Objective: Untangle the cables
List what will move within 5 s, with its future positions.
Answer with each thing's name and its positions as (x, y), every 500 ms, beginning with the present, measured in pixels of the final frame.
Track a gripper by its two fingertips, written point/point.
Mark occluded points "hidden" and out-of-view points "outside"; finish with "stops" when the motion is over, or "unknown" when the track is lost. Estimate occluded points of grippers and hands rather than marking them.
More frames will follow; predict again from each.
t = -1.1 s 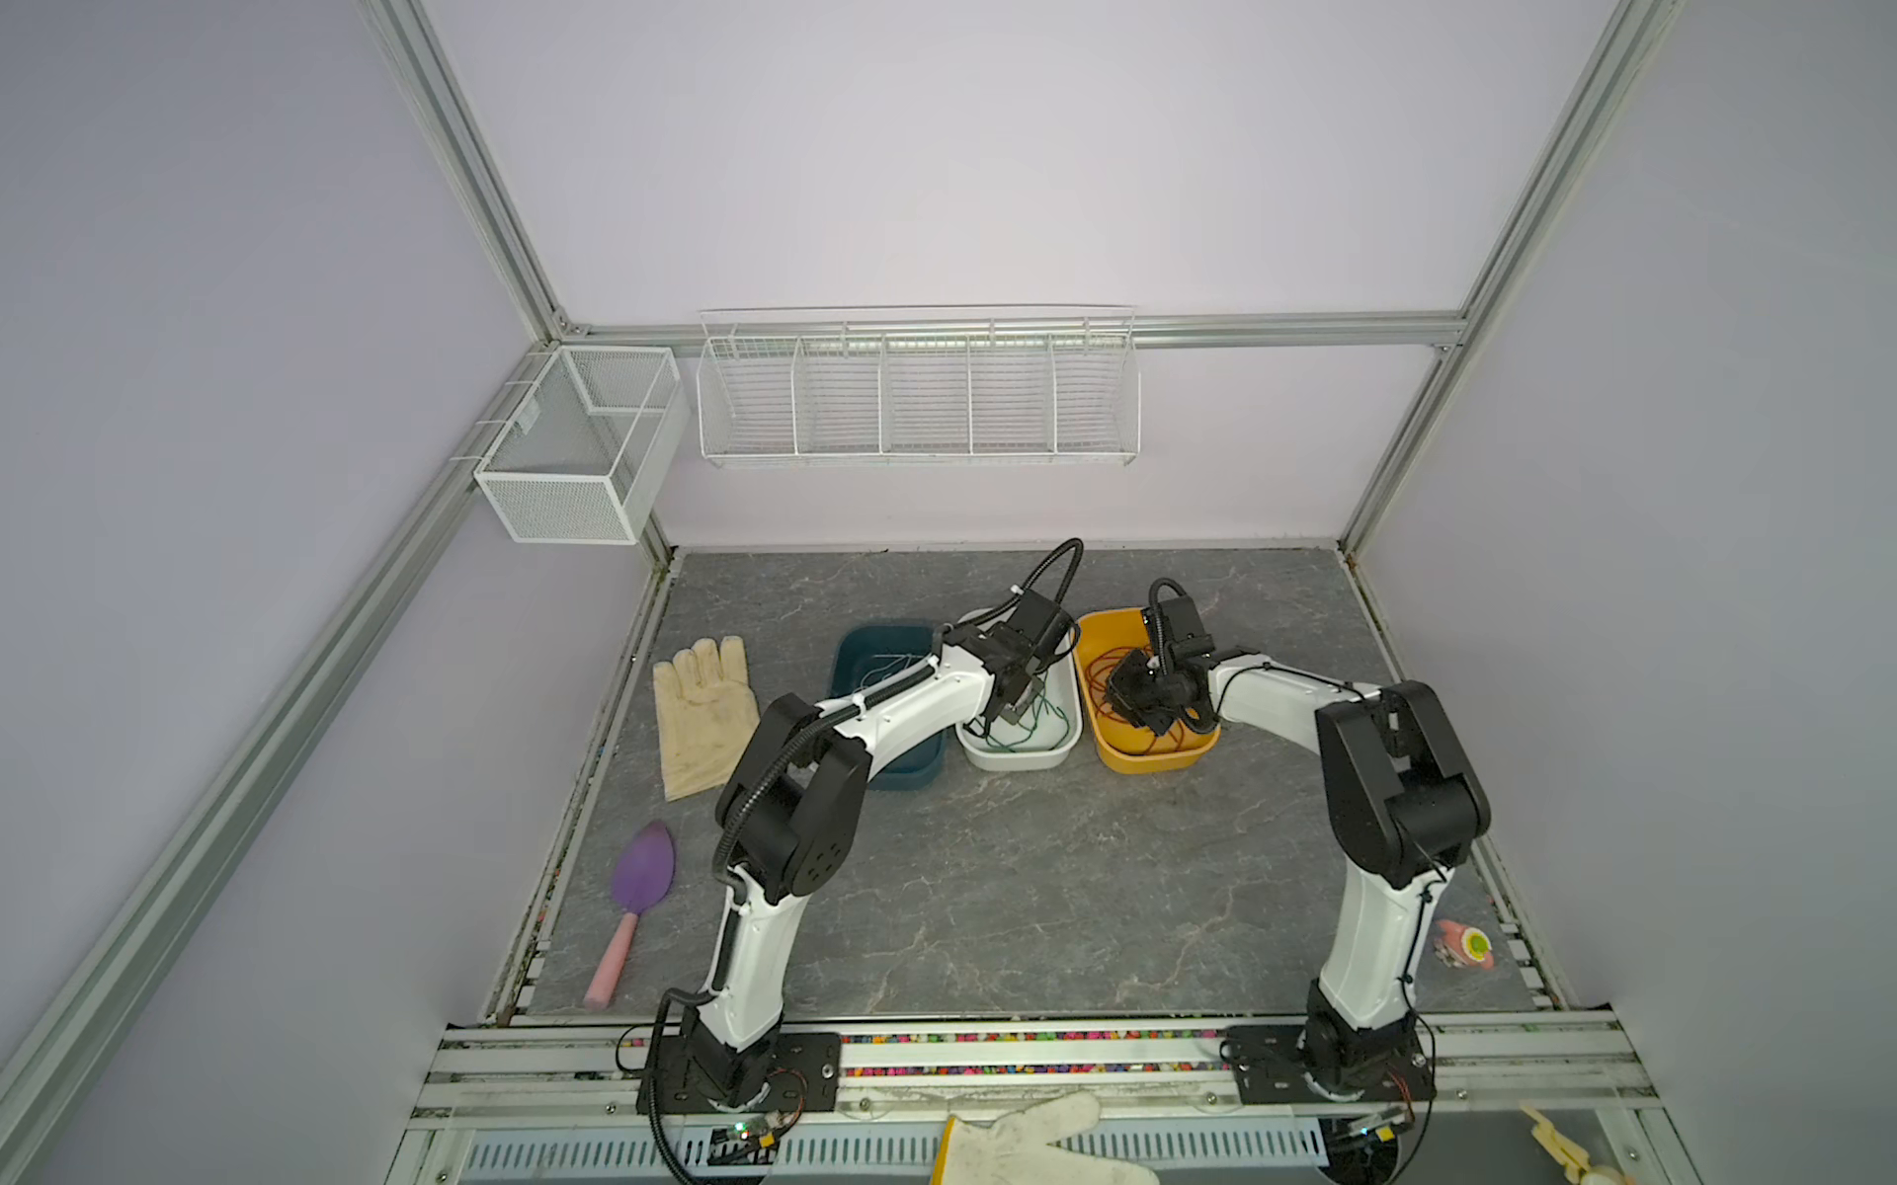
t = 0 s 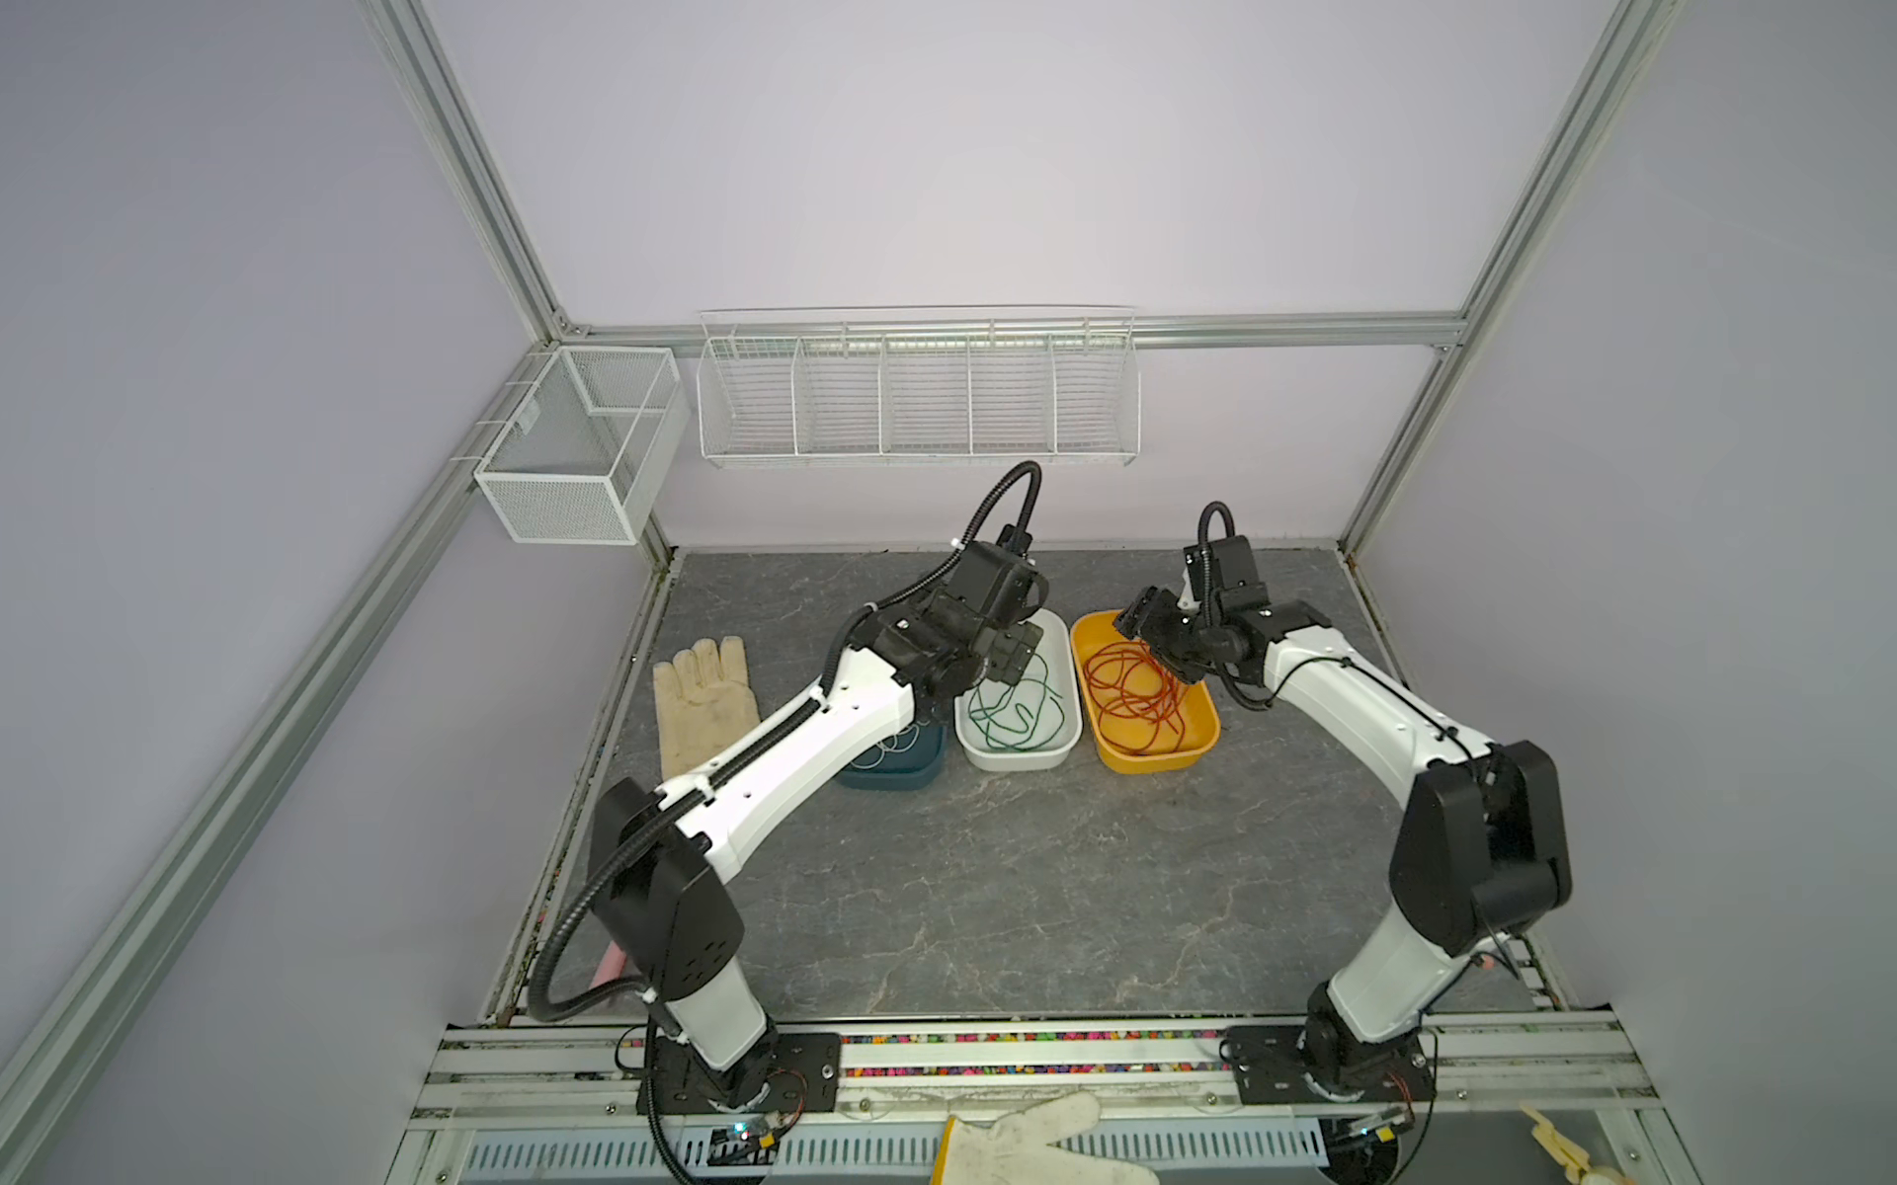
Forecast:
left gripper: (999, 678)/(1020, 681) (899, 705)/(903, 727) (849, 735)/(849, 761) (828, 737)/(828, 763) (812, 732)/(812, 758) (795, 727)/(795, 753) (789, 715)/(795, 740) (786, 701)/(800, 725) stops
right gripper: (1120, 619)/(1135, 637) (1196, 651)/(1197, 685) (1244, 703)/(1241, 739) (1257, 712)/(1252, 747) (1265, 709)/(1257, 744) (1273, 706)/(1262, 741) (1275, 703)/(1263, 739) (1275, 700)/(1263, 738) (1269, 696)/(1257, 735) (1257, 696)/(1248, 732) (1247, 698)/(1240, 736)

